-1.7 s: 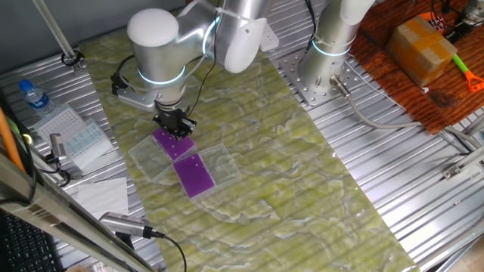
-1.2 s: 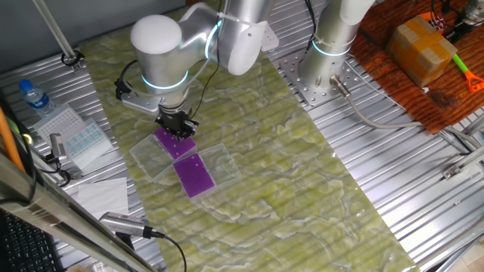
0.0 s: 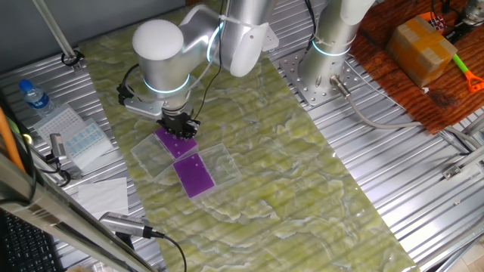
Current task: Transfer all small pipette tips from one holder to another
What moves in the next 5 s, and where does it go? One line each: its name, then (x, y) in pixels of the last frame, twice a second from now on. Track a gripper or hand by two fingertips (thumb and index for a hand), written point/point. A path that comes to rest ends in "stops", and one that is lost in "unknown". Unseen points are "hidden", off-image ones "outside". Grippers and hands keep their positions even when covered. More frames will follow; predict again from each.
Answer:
small clear pipette tip: (180, 139) (181, 139) (181, 139) (181, 137) (182, 138) (189, 153) (195, 167) (198, 175) stops
orange and green toy shovel: (451, 51) (451, 51) (451, 51) (451, 51) (452, 50) (451, 48) (442, 40) (432, 29) (439, 33) (452, 49) (455, 50)
human hand on the right: outside outside outside outside (454, 61)/(461, 68) outside outside (421, 12)/(427, 17) (420, 11)/(426, 15) outside outside
gripper: (184, 139)/(181, 138) (185, 139)/(181, 137) (184, 138)/(182, 137) (183, 135)/(182, 135) (184, 137)/(183, 136) (189, 152)/(189, 151) (195, 165)/(194, 165) (197, 170)/(197, 170) stops

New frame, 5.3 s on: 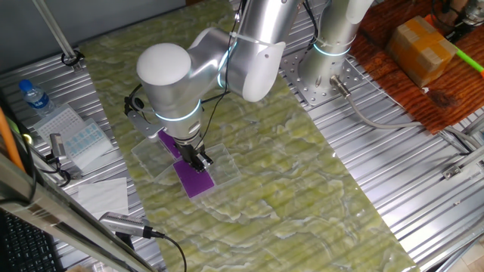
orange and green toy shovel: (456, 51) (452, 54) (451, 54) (451, 54) (447, 45) (439, 32) (437, 23) (438, 20) hidden hidden hidden
gripper: (199, 169)/(198, 169) (199, 169)/(198, 169) (199, 170)/(198, 169) (199, 170)/(198, 169) (199, 171)/(198, 170) (199, 171)/(198, 170) (196, 163)/(187, 157) (183, 145)/(178, 143) (182, 147)/(176, 144) (183, 152)/(177, 150) (183, 153)/(177, 151)

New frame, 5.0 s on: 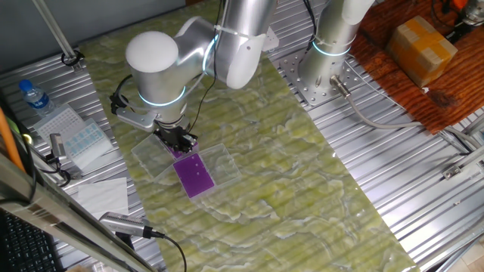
small clear pipette tip: (180, 152) (180, 152) (180, 150) (178, 146) (182, 155) (186, 169) (188, 175) stops
gripper: (183, 153)/(177, 151) (183, 154)/(177, 151) (179, 151)/(179, 151) (179, 146)/(178, 146) (184, 155)/(183, 155) (188, 168)/(188, 167) (189, 171)/(189, 171) stops

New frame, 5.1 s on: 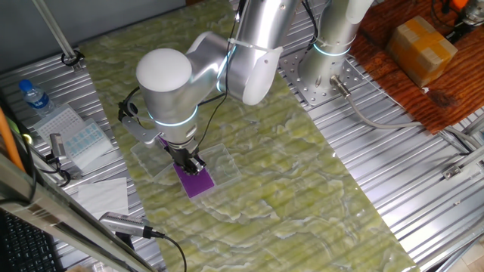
gripper: (189, 172)/(189, 172) (189, 172)/(189, 172) (187, 169)/(182, 165) (183, 150)/(174, 147) (179, 145)/(173, 143) (179, 145)/(173, 143) (179, 146)/(173, 144) (176, 145)/(176, 144) (175, 141)/(174, 141) (178, 145)/(178, 145) (178, 145)/(178, 145)

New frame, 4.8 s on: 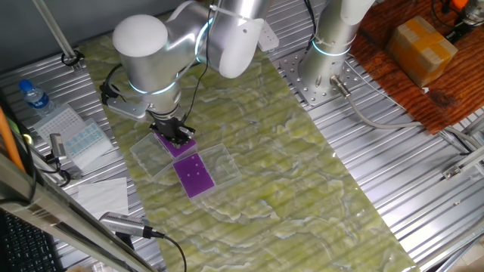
small clear pipette tip: (175, 144) (175, 143) (174, 142) (173, 140) (172, 138) (172, 138) (172, 138) (172, 137) (172, 135) (172, 133) (178, 143)
gripper: (178, 145)/(178, 145) (178, 145)/(178, 145) (176, 142)/(176, 142) (175, 138)/(171, 137) (176, 138)/(170, 137) (177, 137)/(171, 136) (177, 137)/(171, 136) (177, 137)/(171, 136) (174, 136)/(173, 136) (174, 133)/(173, 132) (180, 146)/(179, 145)

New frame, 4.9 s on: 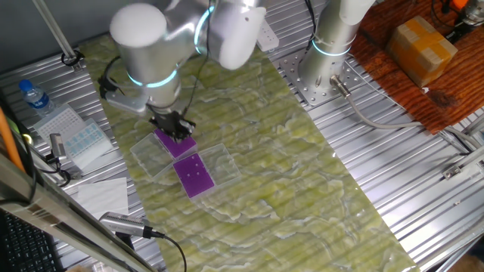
small clear pipette tip: (177, 141) (182, 155) (185, 162) stops
gripper: (179, 142)/(178, 142) (182, 157)/(181, 157) (183, 162)/(182, 162) (183, 162)/(182, 162) (183, 162)/(182, 162) (184, 163)/(183, 162) (184, 163)/(183, 163) (186, 164)/(180, 161) (189, 156)/(184, 153) (190, 150)/(190, 150) (191, 150)/(191, 150)

